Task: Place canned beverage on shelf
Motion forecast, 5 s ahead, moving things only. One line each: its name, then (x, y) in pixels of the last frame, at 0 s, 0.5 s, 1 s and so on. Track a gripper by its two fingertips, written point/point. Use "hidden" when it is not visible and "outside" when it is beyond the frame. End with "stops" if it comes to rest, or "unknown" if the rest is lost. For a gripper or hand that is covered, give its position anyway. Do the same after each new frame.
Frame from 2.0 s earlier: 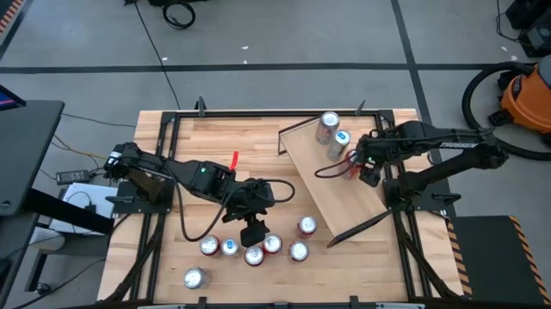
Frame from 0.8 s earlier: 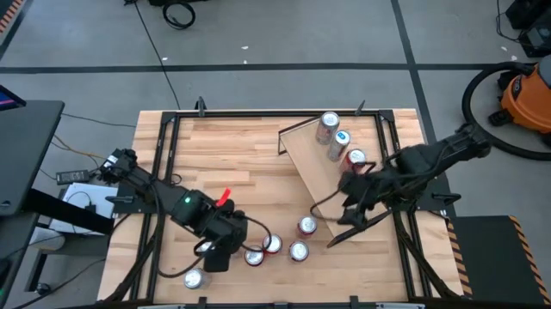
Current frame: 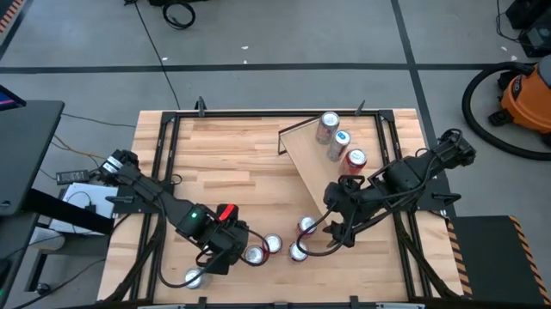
slim silver and blue can: hidden hidden hidden hidden hidden hidden (300, 167) (299, 162) (298, 154) (296, 147) (293, 143)
robot's left gripper: (236, 231)/(233, 254) (236, 236)/(229, 263) (235, 237)/(230, 260) (235, 223)/(235, 238) (247, 201)/(250, 216) (262, 180)/(268, 194) (277, 160)/(285, 173) (296, 154)/(302, 167) (295, 136)/(299, 151) (289, 137)/(291, 153) (289, 133)/(291, 150)
robot's right gripper: (323, 231)/(328, 209) (322, 229)/(327, 207) (322, 228)/(327, 206) (322, 219)/(328, 198) (329, 177)/(341, 160) (339, 169)/(350, 151) (345, 161)/(353, 140) (340, 141)/(350, 121) (329, 158)/(334, 135) (300, 159)/(306, 134) (295, 156)/(300, 134)

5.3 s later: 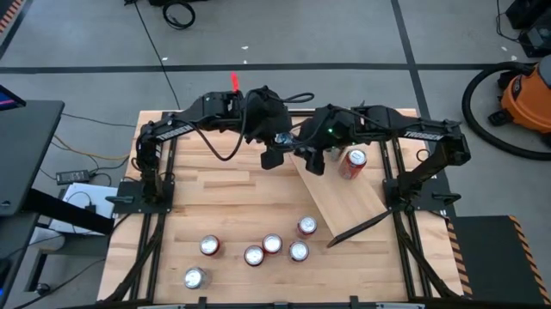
slim silver and blue can: (292, 141) (297, 139) (303, 137) (306, 135) (302, 131) (298, 128) (296, 126) (294, 124) (291, 122) (288, 120) (288, 118)
robot's left gripper: (289, 133)/(291, 150) (289, 132)/(291, 150) (282, 124)/(285, 149) (276, 130)/(280, 154) (295, 135)/(296, 157) (303, 134)/(303, 152) (301, 136)/(302, 152) (285, 123)/(292, 138) (275, 113)/(284, 127) stops
robot's right gripper: (295, 154)/(298, 138) (295, 154)/(297, 139) (298, 154)/(301, 139) (308, 148)/(310, 132) (298, 138)/(299, 121) (297, 138)/(298, 122) (298, 142)/(299, 125) (303, 140)/(310, 122) (292, 122)/(304, 107) (278, 109)/(294, 96) (278, 108)/(293, 97)

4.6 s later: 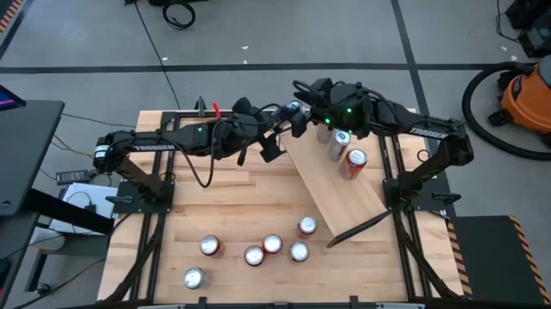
slim silver and blue can: (288, 119) (288, 117) (288, 125) (290, 139) (289, 151) (288, 151) (288, 148) (287, 138) (285, 127) stops
robot's left gripper: (272, 112)/(281, 127) (272, 112)/(281, 126) (272, 111)/(281, 126) (283, 136)/(287, 155) (285, 159)/(282, 176) (285, 159)/(282, 176) (287, 158)/(285, 171) (285, 148)/(286, 163) (277, 125)/(283, 140) (275, 121)/(282, 137) (275, 121)/(282, 136)
robot's right gripper: (278, 106)/(294, 94) (278, 108)/(292, 97) (280, 108)/(290, 99) (282, 135)/(286, 122) (287, 156)/(282, 140) (288, 149)/(282, 132) (288, 150)/(282, 133) (289, 141)/(288, 122) (293, 130)/(298, 112) (282, 129)/(287, 108) (274, 129)/(278, 112)

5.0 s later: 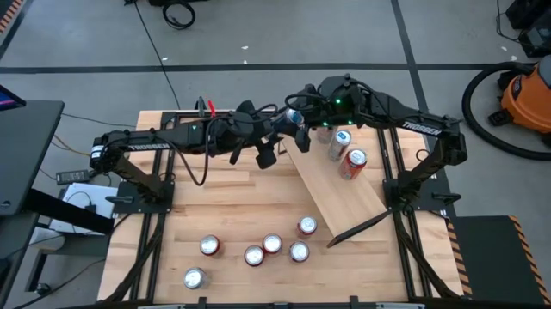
slim silver and blue can: (284, 125) (287, 130) (298, 144) (301, 156) (307, 156) (310, 159) stops
robot's left gripper: (275, 121)/(282, 136) (276, 123)/(284, 142) (276, 143)/(278, 164) (282, 149)/(282, 172) (282, 165)/(283, 184) (274, 163)/(276, 179) (274, 162)/(276, 179) (274, 162)/(276, 179) (273, 163)/(276, 179) (293, 166)/(297, 182) (297, 160)/(303, 176)
robot's right gripper: (274, 129)/(278, 112) (278, 131)/(281, 116) (292, 150)/(291, 134) (296, 163)/(293, 149) (301, 165)/(299, 151) (303, 167)/(301, 153) (304, 170)/(302, 154) (303, 168)/(302, 149) (298, 146)/(300, 124) (320, 139)/(326, 119) (321, 143)/(327, 122)

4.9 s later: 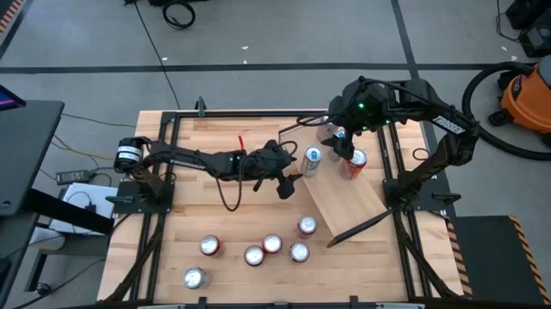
robot's left gripper: (296, 160)/(302, 175) (296, 159)/(303, 174) (295, 154)/(302, 169) (300, 159)/(306, 174) (302, 164)/(306, 180) (301, 162)/(306, 177) (301, 158)/(307, 173) (305, 156)/(311, 171) stops

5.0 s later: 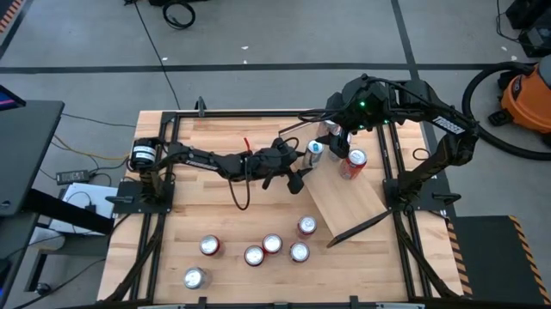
robot's left gripper: (305, 154)/(312, 168) (305, 155)/(312, 170) (302, 153)/(309, 169) (284, 153)/(292, 169) (282, 157)/(292, 168) (285, 184)/(293, 195) (273, 219)/(276, 236) (254, 234)/(254, 253) (233, 243)/(234, 263) (233, 241)/(235, 260) (234, 237)/(236, 256)
robot's right gripper: (315, 141)/(321, 119) (315, 141)/(321, 120) (315, 141)/(321, 119) (310, 138)/(315, 117) (304, 152)/(306, 130) (297, 183)/(296, 160) (288, 205)/(293, 185) (277, 229)/(283, 208) (284, 250)/(288, 227) (298, 265)/(295, 240) (307, 254)/(301, 230)

